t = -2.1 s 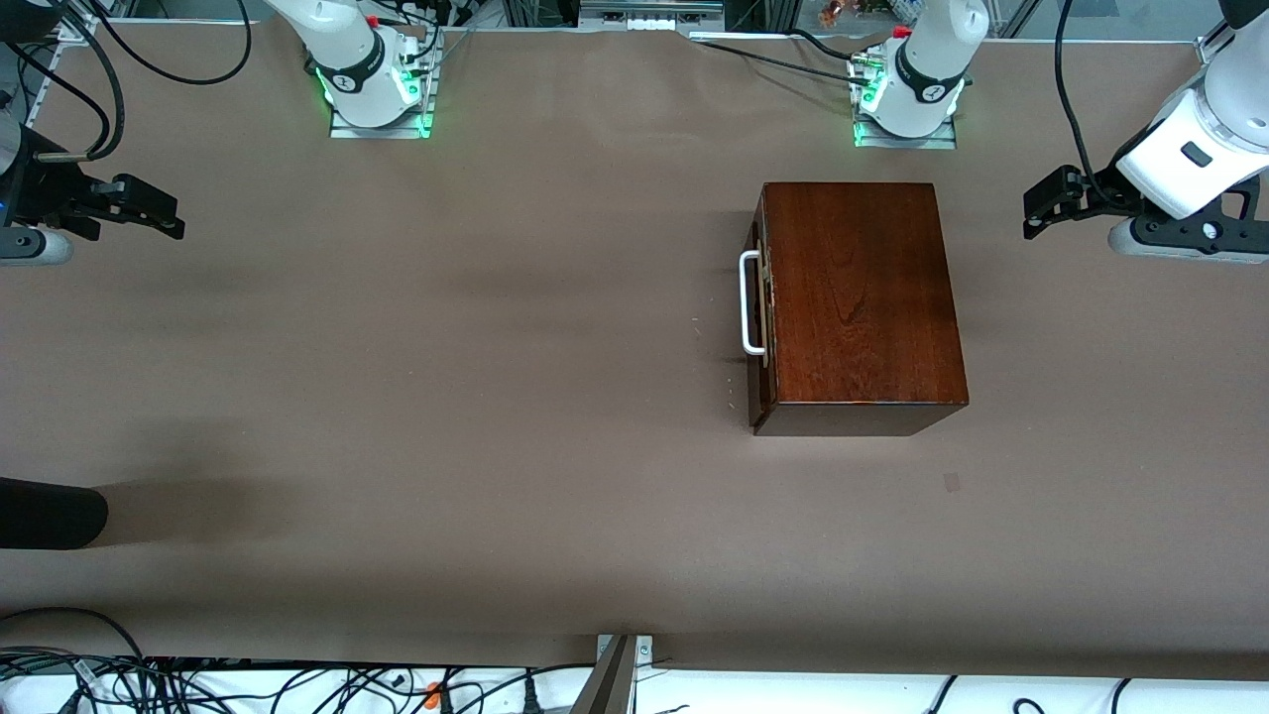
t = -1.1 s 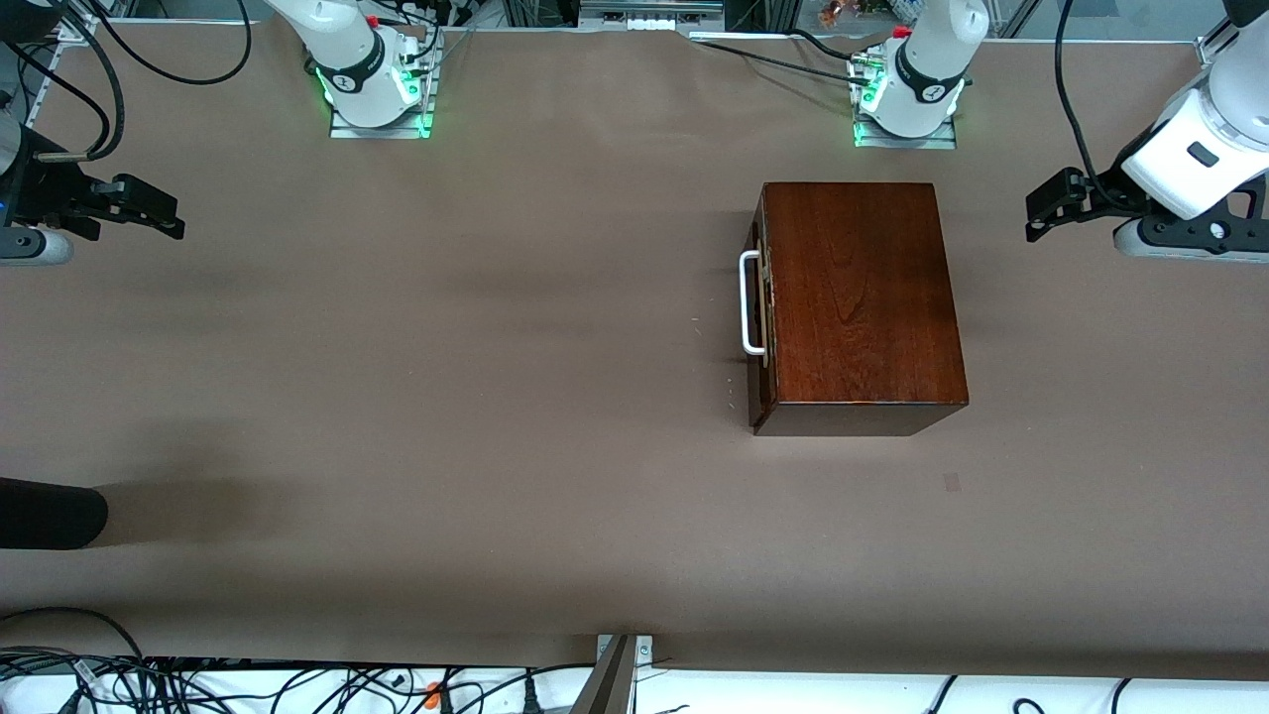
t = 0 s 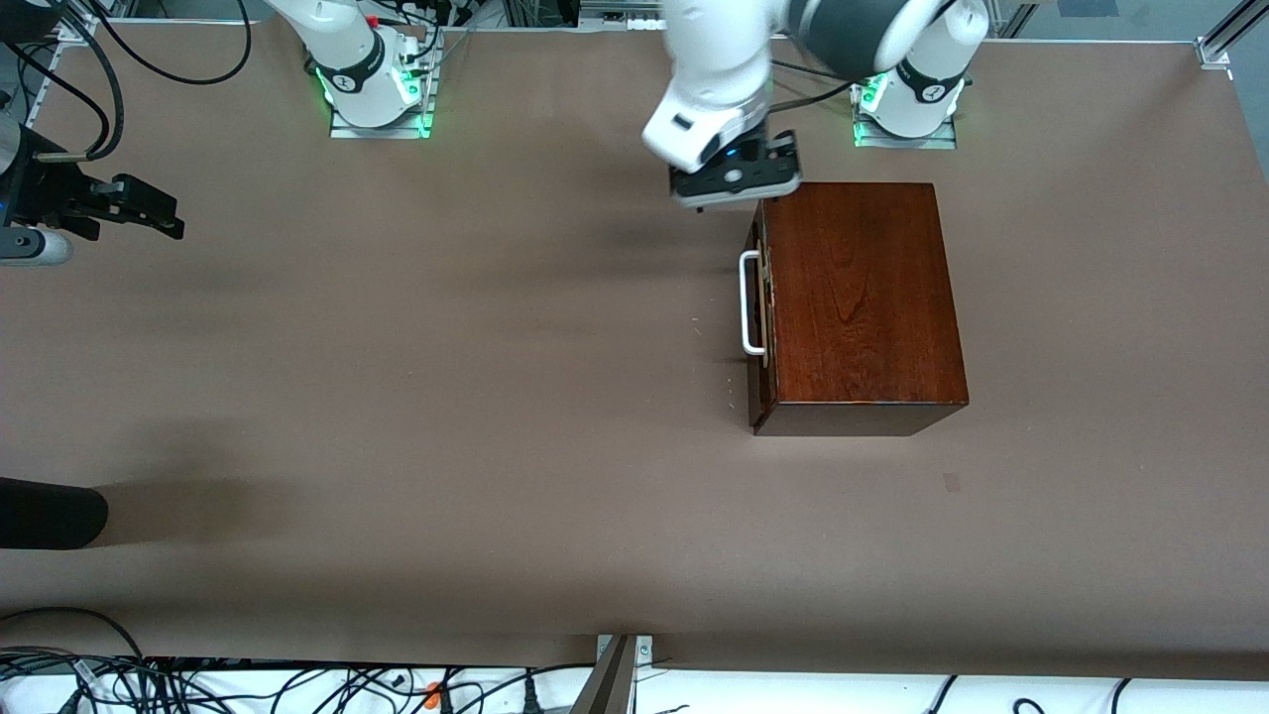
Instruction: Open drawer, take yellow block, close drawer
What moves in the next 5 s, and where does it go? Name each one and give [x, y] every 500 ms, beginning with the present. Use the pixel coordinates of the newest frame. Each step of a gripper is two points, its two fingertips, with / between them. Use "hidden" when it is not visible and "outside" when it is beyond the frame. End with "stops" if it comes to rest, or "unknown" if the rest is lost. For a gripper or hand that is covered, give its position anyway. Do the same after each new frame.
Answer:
wooden drawer with white handle: [841, 305] [841, 305] [841, 305] [841, 305] [841, 305] [841, 305] [836, 305] [816, 305] [800, 305] [779, 305] [763, 305]
yellow block: hidden hidden hidden hidden hidden hidden hidden hidden [773, 254] [753, 254] [737, 252]
robot's left gripper: [703, 204]/[772, 195] [687, 245]/[748, 239] [688, 263]/[745, 264] [697, 279]/[752, 281] [698, 290]/[752, 292] [697, 302]/[750, 302] [691, 302]/[744, 299] [671, 304]/[724, 300] [654, 302]/[706, 299] [632, 302]/[685, 298] [615, 302]/[667, 298]

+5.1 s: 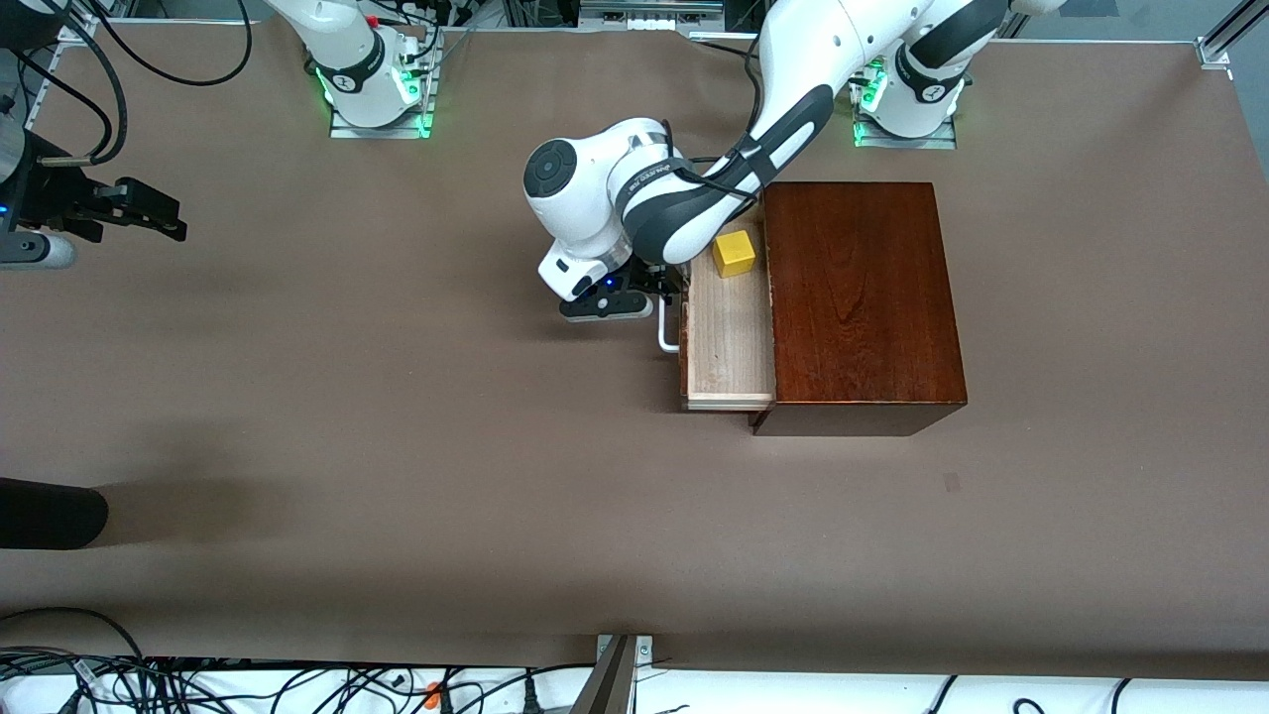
wooden drawer with white handle: [759, 305] [746, 305] [735, 305] [724, 305] stops
yellow block: [734, 252] [720, 252] [709, 253] [699, 254] hidden [698, 254] stops
robot's left gripper: [613, 302]/[665, 298] [598, 297]/[651, 293] [578, 292]/[631, 289] [557, 282]/[614, 278] [635, 275]/[705, 266] [767, 307]/[839, 294] [860, 329]/[934, 323] [988, 306]/[1065, 310] [1033, 259]/[1114, 265] stops
robot's right gripper: [103, 235]/[180, 234] [110, 239]/[186, 238] [123, 246]/[198, 244] [125, 246]/[200, 244] [127, 246]/[202, 244] [184, 252]/[258, 242] [309, 261]/[375, 241] [502, 249]/[567, 234] [621, 211]/[685, 198] [668, 233]/[725, 224] [677, 249]/[732, 239]

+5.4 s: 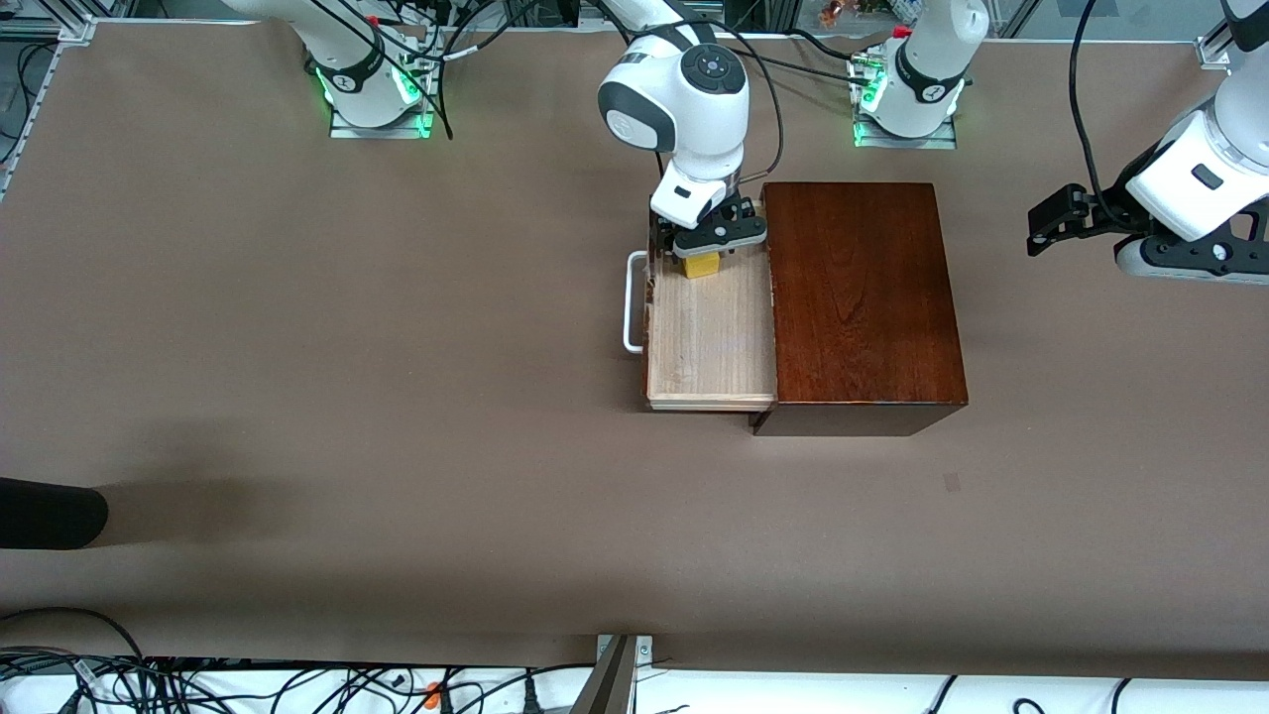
yellow block: [698, 254] [660, 256] [622, 258] [562, 279] [465, 330] [368, 381] [328, 401] stops
robot's left gripper: [1032, 248]/[1114, 254] [1032, 248]/[1114, 254] [1034, 248]/[1115, 254] [1022, 244]/[1104, 252] [902, 230]/[978, 253] [705, 198]/[753, 249] [619, 203]/[620, 261] [623, 249]/[610, 302] [631, 265]/[617, 316] [643, 267]/[634, 320] [653, 267]/[648, 320]
robot's right gripper: [677, 259]/[729, 249] [687, 260]/[719, 254] [654, 250]/[691, 247] [517, 290]/[558, 288] [348, 364]/[385, 365] [309, 404]/[341, 405] [309, 405]/[340, 403] [289, 405]/[340, 402] [230, 366]/[291, 362] [129, 314]/[205, 309] [87, 287]/[166, 284]

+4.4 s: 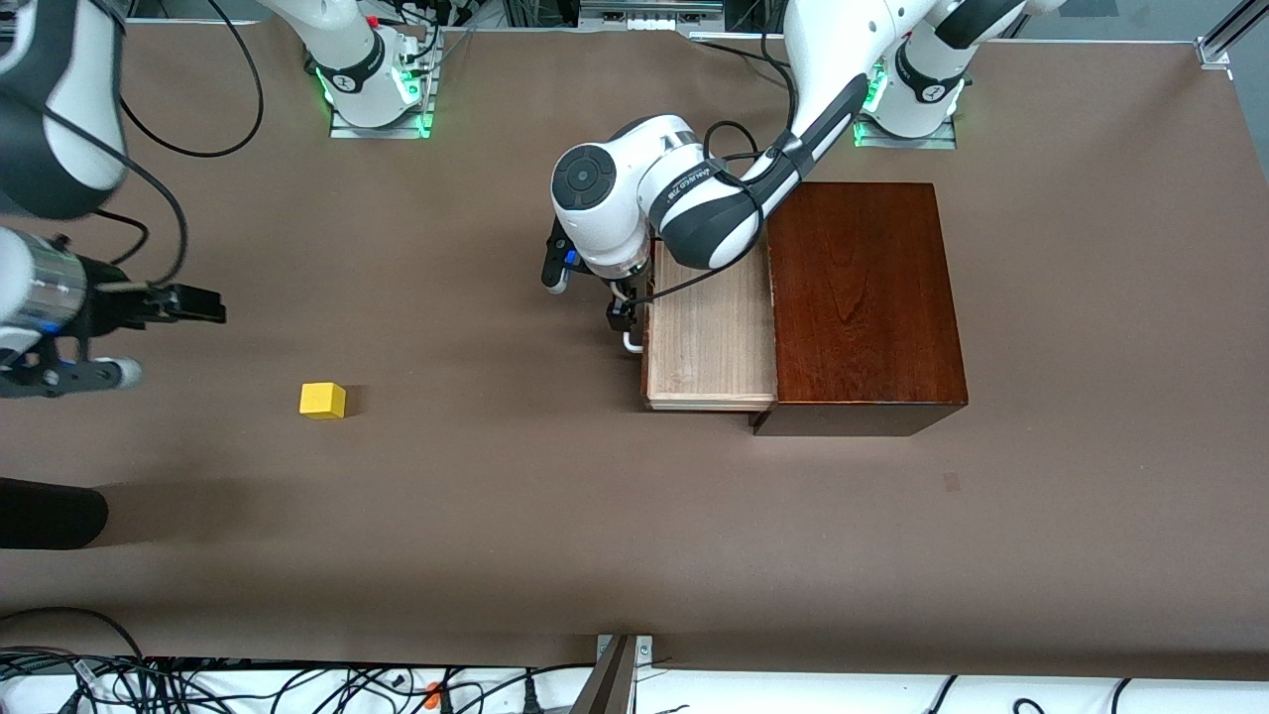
wooden drawer with white handle: [724, 305] [730, 303] [768, 307] [781, 309] [813, 308] [836, 306] stops
robot's left gripper: [642, 268]/[631, 320] [647, 266]/[643, 319] [681, 271]/[680, 325] [693, 273]/[694, 329] [728, 275]/[732, 331] [752, 275]/[758, 331] [745, 277]/[754, 332] [694, 261]/[735, 307] [830, 265]/[902, 299] [955, 267]/[1039, 282] [1023, 244]/[1108, 246]
robot's right gripper: [147, 321]/[220, 315] [91, 298]/[170, 294] [83, 261]/[159, 260] [64, 255]/[142, 255] [71, 232]/[149, 232] stops

